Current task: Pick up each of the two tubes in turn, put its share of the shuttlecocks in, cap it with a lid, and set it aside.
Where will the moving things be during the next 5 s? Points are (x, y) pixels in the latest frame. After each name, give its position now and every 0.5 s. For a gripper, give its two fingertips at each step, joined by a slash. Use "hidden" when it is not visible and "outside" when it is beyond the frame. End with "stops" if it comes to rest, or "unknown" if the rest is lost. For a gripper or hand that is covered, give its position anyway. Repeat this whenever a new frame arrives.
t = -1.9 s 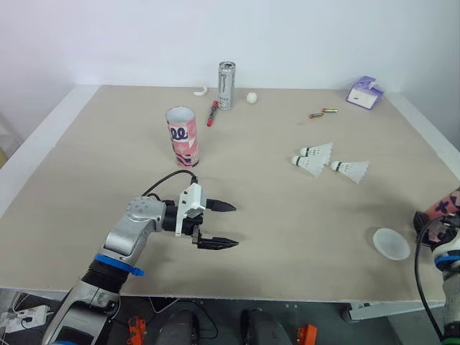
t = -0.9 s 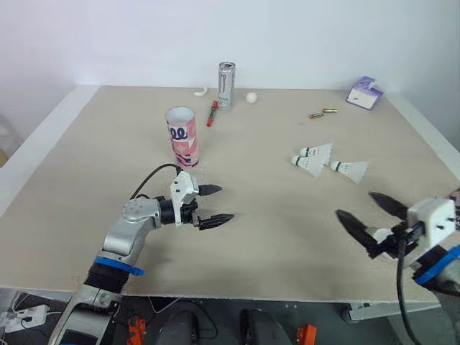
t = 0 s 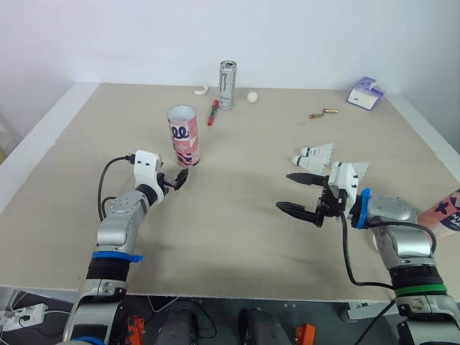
pink patterned tube with blue lettering: (183, 137) (183, 137) (183, 134) (182, 134) (182, 133) (182, 133) (179, 132) (203, 145) (240, 186) (243, 192) (241, 190)
left gripper: (160, 161)/(188, 169) (165, 151)/(190, 158) (169, 147)/(196, 158) (169, 145)/(197, 155) (170, 144)/(198, 152) (170, 144)/(197, 151) (167, 143)/(192, 149) (193, 149)/(210, 166) (231, 187)/(234, 209) (230, 193)/(231, 215) (225, 191)/(224, 210)
right gripper: (276, 204)/(285, 175) (276, 202)/(287, 174) (276, 200)/(288, 172) (276, 201)/(289, 173) (277, 202)/(290, 175) (280, 201)/(293, 174) (280, 202)/(293, 175) (281, 211)/(295, 182) (279, 219)/(294, 189) (281, 216)/(298, 189) (283, 212)/(301, 187)

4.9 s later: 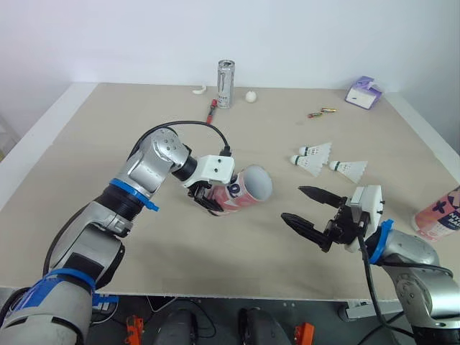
white shuttlecock: (309, 164) (309, 164) (309, 164) (309, 164) (309, 164) (308, 163) (308, 156) (293, 162) (276, 170) (267, 175) (258, 179)
right gripper: (281, 214)/(298, 188) (290, 203)/(310, 184) (305, 182)/(329, 170) (303, 170)/(324, 161) (298, 168)/(319, 162) (300, 166)/(309, 163) (301, 162)/(307, 160) (288, 172)/(296, 167) (280, 183)/(290, 176) (303, 180)/(319, 173) (327, 177)/(349, 171)

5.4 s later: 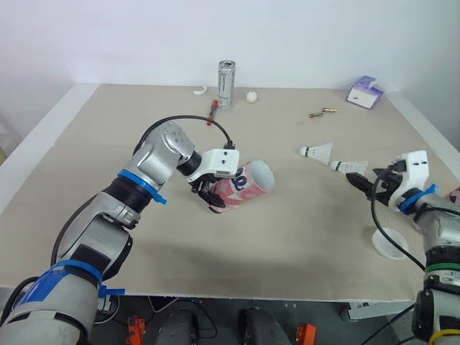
white shuttlecock: (351, 170) (349, 168) (346, 167) (355, 158) (281, 156) (273, 165) (267, 173) (261, 179) (254, 182) stops
right gripper: (346, 174)/(372, 169) (338, 173)/(362, 168) (341, 171)/(347, 170) (348, 166)/(354, 165) (284, 172)/(293, 166) (275, 180)/(285, 173) (268, 187)/(274, 171) (276, 181)/(284, 149) (305, 158)/(327, 136) (308, 157)/(331, 146) (302, 158)/(325, 149)

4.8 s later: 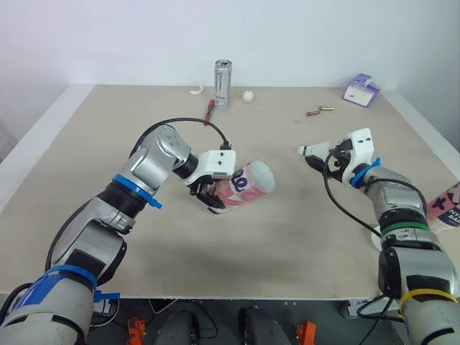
pink patterned tube with blue lettering: (241, 188) (240, 187) (240, 187) (240, 187) (241, 187) (241, 187) (241, 187) (242, 187) (240, 187) (234, 186) (228, 184)
white shuttlecock: (318, 152) (314, 152) (313, 152) (301, 155) (289, 158) (268, 170) (252, 180) hidden hidden hidden (231, 171)
right gripper: (305, 157)/(328, 149) (298, 159)/(321, 147) (308, 155)/(313, 153) (300, 163)/(307, 159) (292, 171)/(301, 166) (281, 185)/(287, 158) (268, 192)/(270, 154) (254, 185)/(255, 171) (241, 185)/(243, 181) (252, 177)/(253, 172) (277, 159)/(278, 155)

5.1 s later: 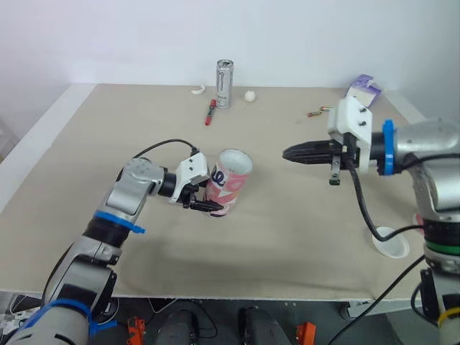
pink patterned tube with blue lettering: (227, 183) (239, 189) (250, 195) (259, 199) stops
white shuttlecock: (231, 171) (242, 177) (253, 184) (262, 189) stops
round white plastic lid: (391, 244) (390, 242) (389, 241) (388, 240) (388, 240) (386, 238) (363, 222) (309, 186) (275, 165) (271, 167) (268, 169)
left gripper: (220, 186)/(224, 208) (231, 192)/(236, 214) (243, 197)/(248, 220) (252, 202)/(258, 224) stops
right gripper: (282, 156)/(283, 152) (310, 185)/(316, 176) (338, 214)/(349, 199) (363, 240)/(378, 221) (368, 251)/(386, 233) (369, 250)/(380, 239) (354, 233)/(357, 229) (308, 204)/(309, 199) (280, 187)/(278, 181) (277, 188)/(275, 182) (274, 189)/(272, 184)

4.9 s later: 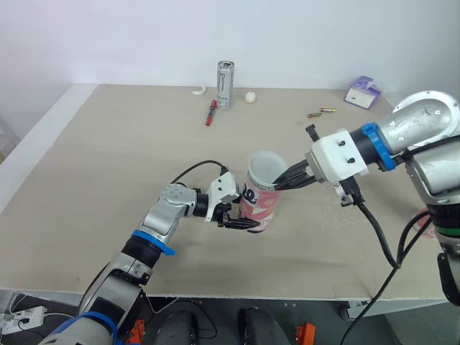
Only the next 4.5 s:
right gripper: (275, 188)/(272, 183) (274, 190)/(272, 185) (272, 190)/(272, 185) (274, 198)/(265, 180) (263, 150)/(264, 144) (255, 170)/(256, 164) (254, 178)/(255, 173) (255, 177)/(256, 172) (273, 162)/(274, 157) (297, 138)/(298, 133)

